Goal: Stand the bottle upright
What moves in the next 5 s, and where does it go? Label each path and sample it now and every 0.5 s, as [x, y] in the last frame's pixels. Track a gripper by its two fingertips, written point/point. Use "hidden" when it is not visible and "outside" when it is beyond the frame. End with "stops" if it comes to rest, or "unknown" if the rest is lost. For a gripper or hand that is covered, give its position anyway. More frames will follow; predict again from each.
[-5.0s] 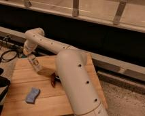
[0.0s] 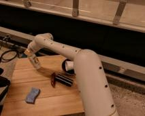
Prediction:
clear plastic bottle with label: [34, 61] [34, 61] [33, 61] [33, 62] [33, 62] [32, 63] [32, 63] [31, 63] [31, 64] stops
robot's right gripper: [25, 52]/[26, 52] [25, 53]/[26, 52] [25, 53]/[25, 53] [25, 54]/[25, 53] [25, 54]/[25, 54] [25, 55]/[25, 54] [25, 55]/[25, 54] [24, 56]/[25, 55] [22, 58]/[25, 54] stops

